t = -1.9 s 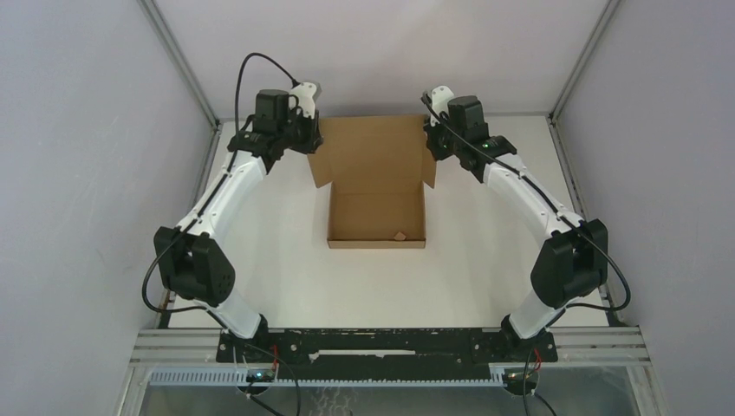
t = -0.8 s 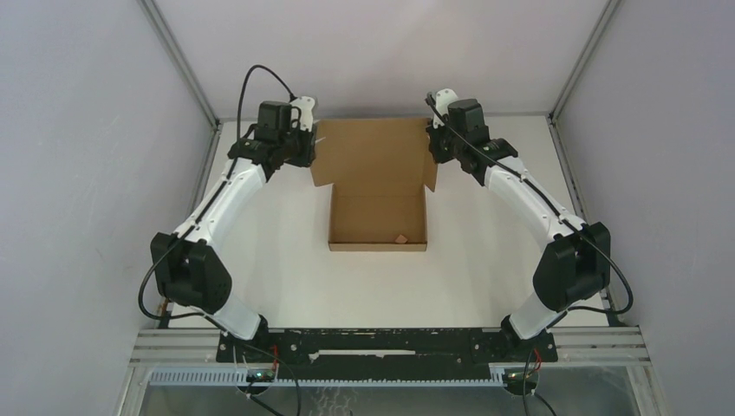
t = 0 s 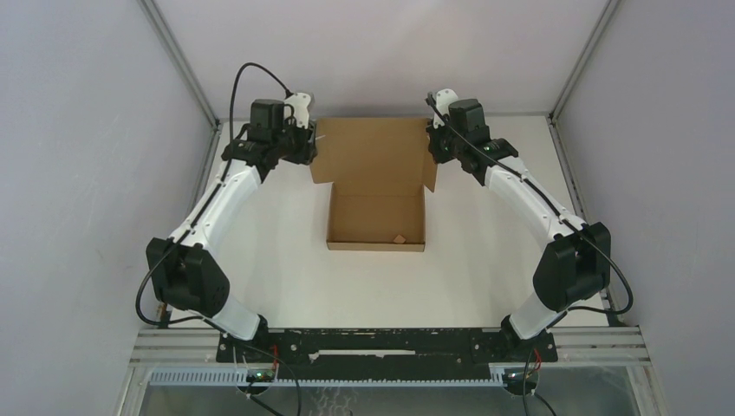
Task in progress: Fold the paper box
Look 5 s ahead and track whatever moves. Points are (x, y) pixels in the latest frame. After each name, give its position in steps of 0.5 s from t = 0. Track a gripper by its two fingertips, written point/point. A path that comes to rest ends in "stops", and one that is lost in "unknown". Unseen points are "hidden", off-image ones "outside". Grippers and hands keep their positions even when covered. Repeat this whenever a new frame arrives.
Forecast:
robot's left gripper: (304, 148)/(316, 152) (303, 144)/(315, 148) (308, 144)/(318, 147) (309, 141)/(318, 144) (313, 135)/(320, 138) stops

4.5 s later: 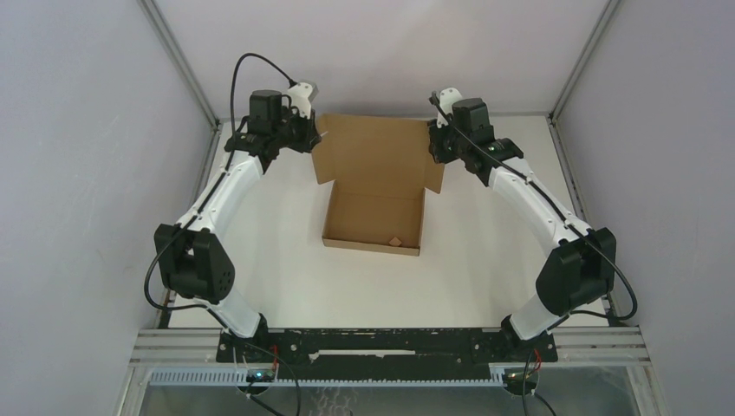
small wooden block: (395, 241) (396, 241) (396, 240) (397, 239) (398, 228) (398, 223) stops
robot's left gripper: (318, 138)/(320, 138) (318, 138)/(320, 138) (318, 138)/(320, 138) (319, 138)/(320, 139) (321, 141)/(322, 141) (324, 150)/(325, 150) (319, 154)/(324, 155) (312, 151)/(321, 154) stops

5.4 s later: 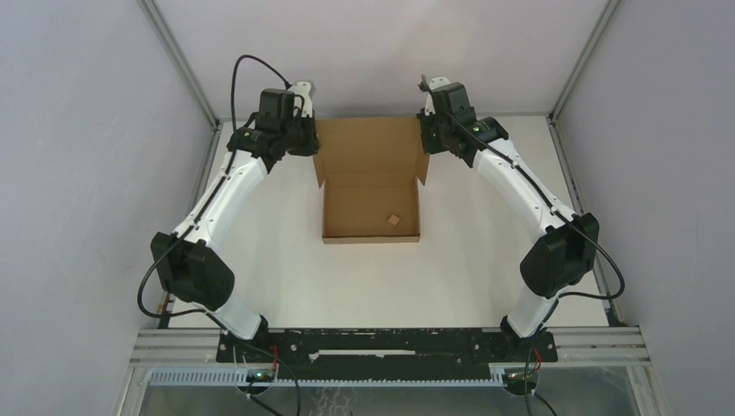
brown cardboard box: (371, 178) (372, 179) (373, 180) (374, 181) (374, 182) (374, 183) (374, 184) (374, 186) (373, 189) (372, 200) (373, 204)
small wooden block: (394, 219) (395, 220) (396, 221) (397, 222) (398, 220) (398, 220) (397, 221) (398, 221) (395, 203) (394, 186) hidden
robot's left gripper: (318, 145)/(319, 145) (322, 148)/(322, 148) (324, 145)/(325, 145) (327, 145)/(327, 145) (326, 150)/(326, 150) (326, 150)/(326, 150) (326, 149)/(326, 149) (325, 154)/(325, 154) (326, 167)/(326, 167) (325, 187)/(325, 187) (327, 217)/(327, 217)
robot's right gripper: (425, 143)/(425, 143) (424, 146)/(424, 146) (425, 146)/(425, 146) (425, 146)/(425, 146) (424, 149)/(424, 149) (422, 149)/(422, 149) (422, 151)/(422, 151) (421, 155)/(421, 155) (422, 167)/(422, 167) (421, 186)/(421, 186) (423, 212)/(423, 212)

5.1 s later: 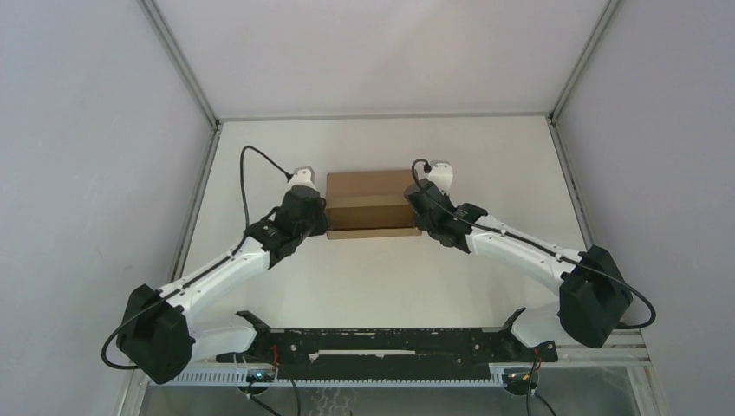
robot's left gripper: (327, 218)/(327, 218) (325, 227)/(325, 227) (323, 233)/(325, 233) (326, 242)/(328, 242) (332, 237)/(333, 237) (333, 241)/(334, 240) (330, 237)/(333, 236) (314, 230)/(321, 229) (329, 196)/(334, 196) (339, 203)/(344, 203) (339, 210)/(344, 209)
robot's right gripper: (423, 214)/(423, 214) (418, 225)/(422, 225) (415, 229)/(421, 229) (418, 240)/(423, 240) (422, 237)/(434, 237) (427, 206)/(442, 206) (387, 188)/(401, 186) (389, 207)/(402, 205) (406, 195)/(421, 193) (407, 207)/(421, 205) (417, 202)/(431, 199)

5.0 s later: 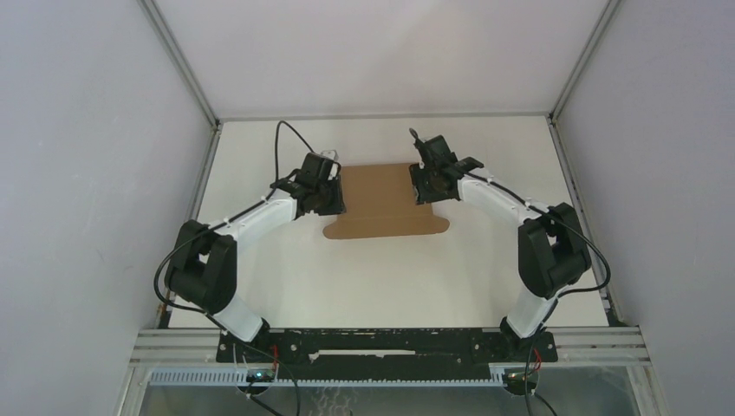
robot's left gripper: (339, 210)/(344, 209) (333, 208)/(339, 207) (315, 218)/(323, 216) (308, 214)/(334, 206) (320, 212)/(344, 206) (334, 215)/(353, 207) (334, 220)/(353, 213) (335, 219)/(354, 212) (333, 217)/(352, 211) stops
robot's right gripper: (418, 200)/(432, 198) (419, 205)/(433, 203) (436, 194)/(451, 194) (418, 199)/(439, 202) (415, 197)/(435, 201) (412, 199)/(431, 204) (411, 206)/(431, 212) (408, 206)/(428, 211) (409, 202)/(428, 206) stops

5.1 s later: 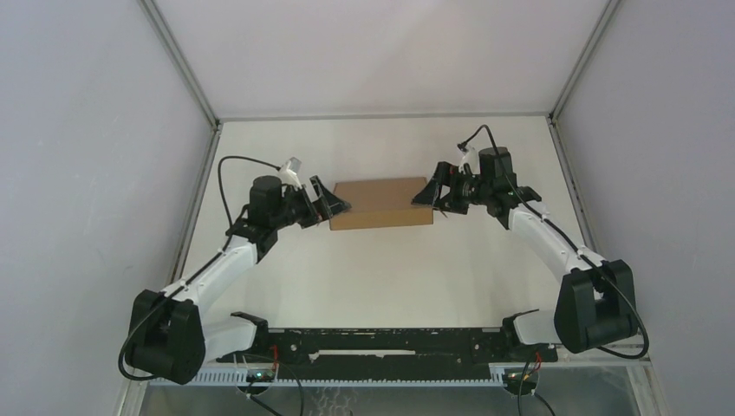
brown cardboard box: (381, 203) (381, 207) (381, 209) (380, 219) (380, 222) (380, 219) (380, 205) (379, 199) (379, 189) (379, 182) (379, 180)
robot's left gripper: (331, 213)/(350, 205) (330, 209)/(349, 199) (329, 210)/(347, 198) (328, 216)/(345, 202) (327, 224)/(344, 207) (327, 221)/(343, 202) (329, 211)/(343, 190) (328, 200)/(339, 176) (328, 184)/(336, 159) (328, 177)/(335, 152) (328, 175)/(334, 150)
robot's right gripper: (412, 201)/(431, 206) (413, 204)/(432, 213) (414, 201)/(433, 211) (415, 207)/(434, 220) (413, 203)/(433, 216) (413, 199)/(431, 213) (414, 183)/(432, 198) (414, 180)/(431, 197) (414, 177)/(428, 197) (415, 163)/(428, 184) (416, 163)/(429, 184)

